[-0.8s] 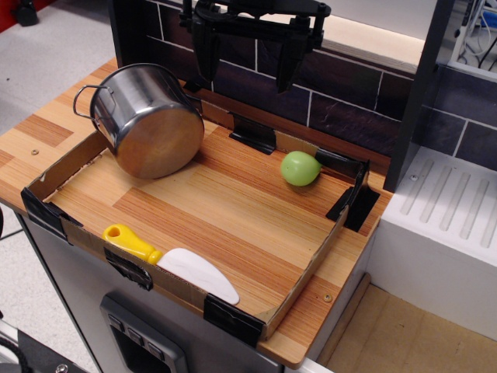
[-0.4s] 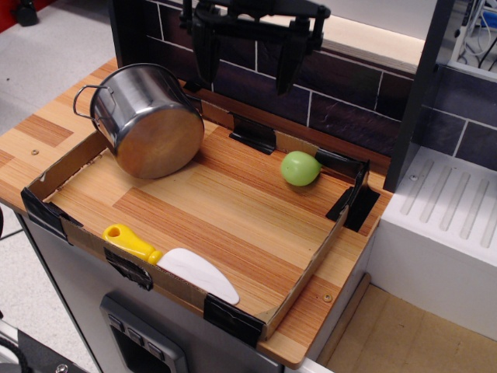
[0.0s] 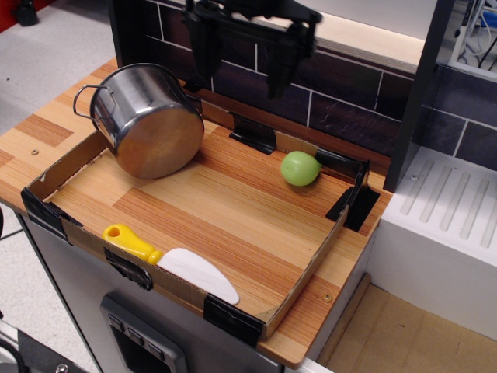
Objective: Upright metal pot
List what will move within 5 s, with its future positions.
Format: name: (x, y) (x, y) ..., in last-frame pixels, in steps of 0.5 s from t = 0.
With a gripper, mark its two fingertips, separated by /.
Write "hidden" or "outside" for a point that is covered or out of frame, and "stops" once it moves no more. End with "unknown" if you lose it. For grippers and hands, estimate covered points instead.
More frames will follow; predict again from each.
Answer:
metal pot: (147, 120) (147, 120) (147, 120) (147, 120) (147, 120) (156, 118) (167, 123) (164, 106) (162, 101) (162, 104) (178, 119)
black robot gripper: (206, 80)/(274, 97) (153, 62)/(202, 81) (101, 44)/(130, 65) (79, 54)/(99, 76) (86, 74)/(105, 96) (93, 86)/(108, 107) (101, 90)/(111, 104) (109, 93)/(115, 103) (110, 103)/(115, 114) (109, 115)/(112, 128) (99, 103)/(118, 137)

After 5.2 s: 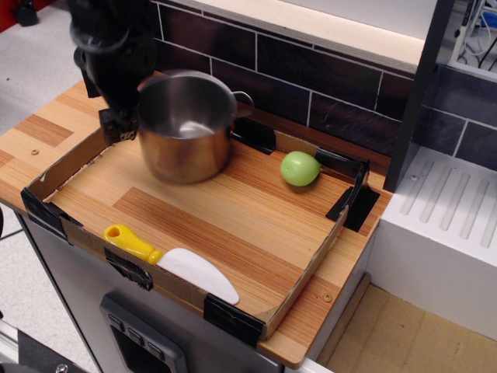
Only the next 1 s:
metal pot: (186, 126) (179, 125) (172, 124)
black robot gripper: (95, 96)/(120, 140) (100, 70)/(127, 111) (106, 44)/(134, 82)

